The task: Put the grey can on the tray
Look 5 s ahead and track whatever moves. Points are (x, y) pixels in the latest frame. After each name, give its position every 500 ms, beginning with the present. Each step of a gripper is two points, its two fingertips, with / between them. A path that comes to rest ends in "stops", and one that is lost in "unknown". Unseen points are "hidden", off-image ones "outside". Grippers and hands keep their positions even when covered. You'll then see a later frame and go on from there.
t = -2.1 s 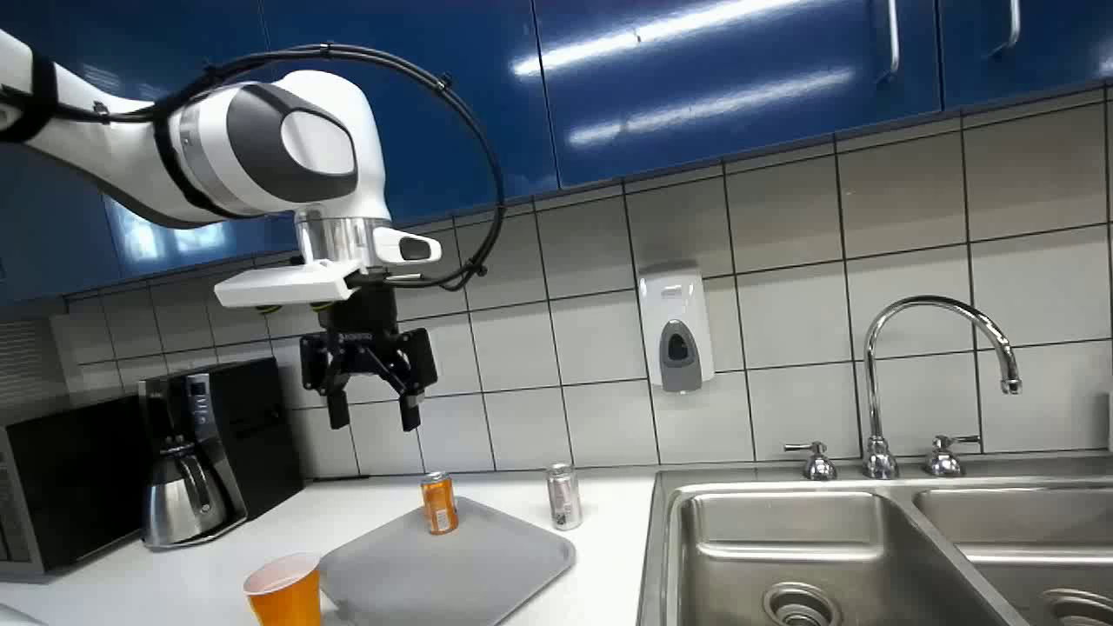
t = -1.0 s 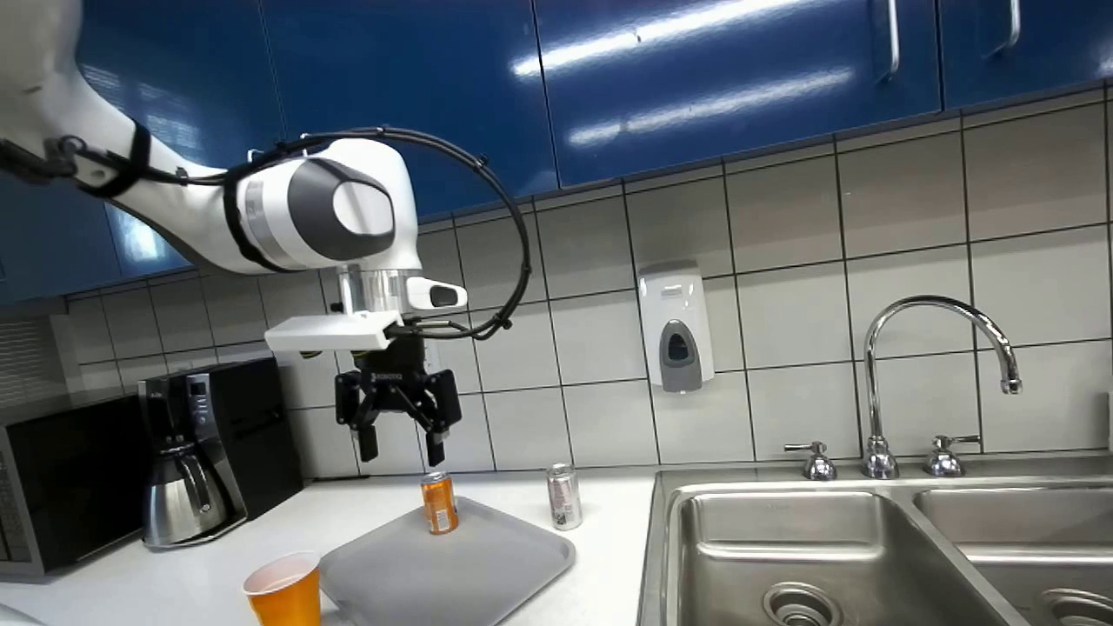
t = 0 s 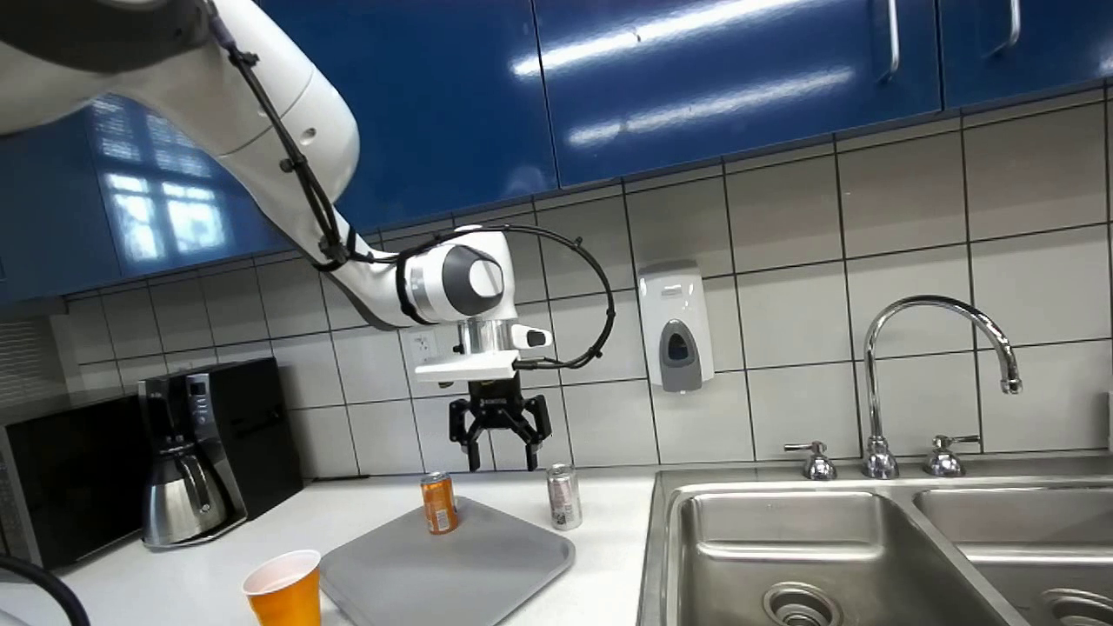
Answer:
gripper: (532, 469)/(478, 471) (563, 457)/(512, 460) (586, 446)/(538, 451) (585, 447)/(539, 451) (583, 450)/(537, 454) (583, 452)/(537, 456) (582, 473)/(536, 476) (585, 480)/(539, 484) (586, 489)/(541, 493) stops

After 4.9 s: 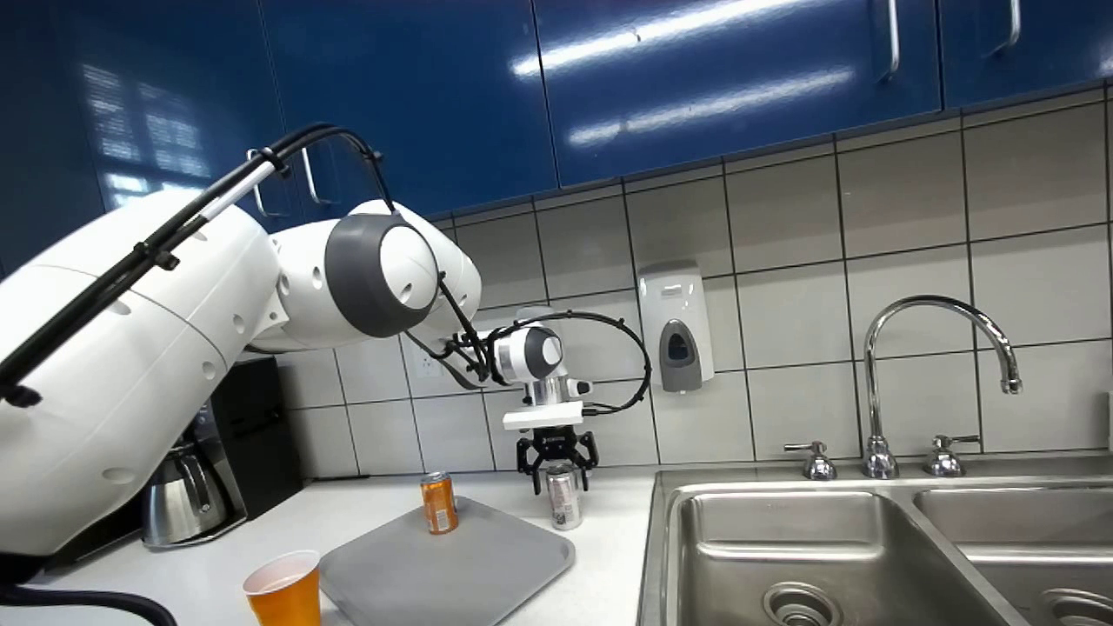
grey can: (563, 497) (563, 497) (563, 497) (563, 496) (558, 487) (542, 487) (517, 505) (503, 517) (502, 523) stops
gripper: (585, 489)/(540, 494) (587, 490)/(542, 496) (587, 491)/(542, 497) (581, 496)/(550, 500) (578, 486)/(547, 491) (563, 479)/(531, 485) (534, 502)/(501, 508) (520, 521)/(485, 527) (522, 518)/(478, 527) (520, 499)/(469, 509) (516, 500)/(463, 511)

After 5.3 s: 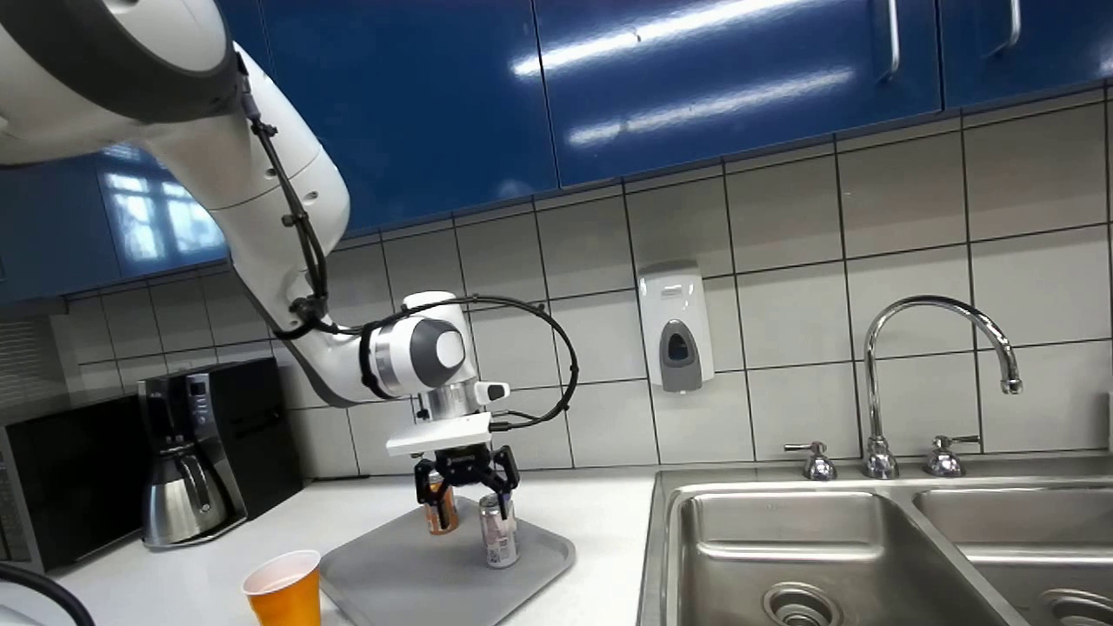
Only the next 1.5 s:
gripper: (504, 516)/(449, 526) (472, 542)/(413, 550) (458, 533)/(396, 542) (452, 527)/(386, 537)

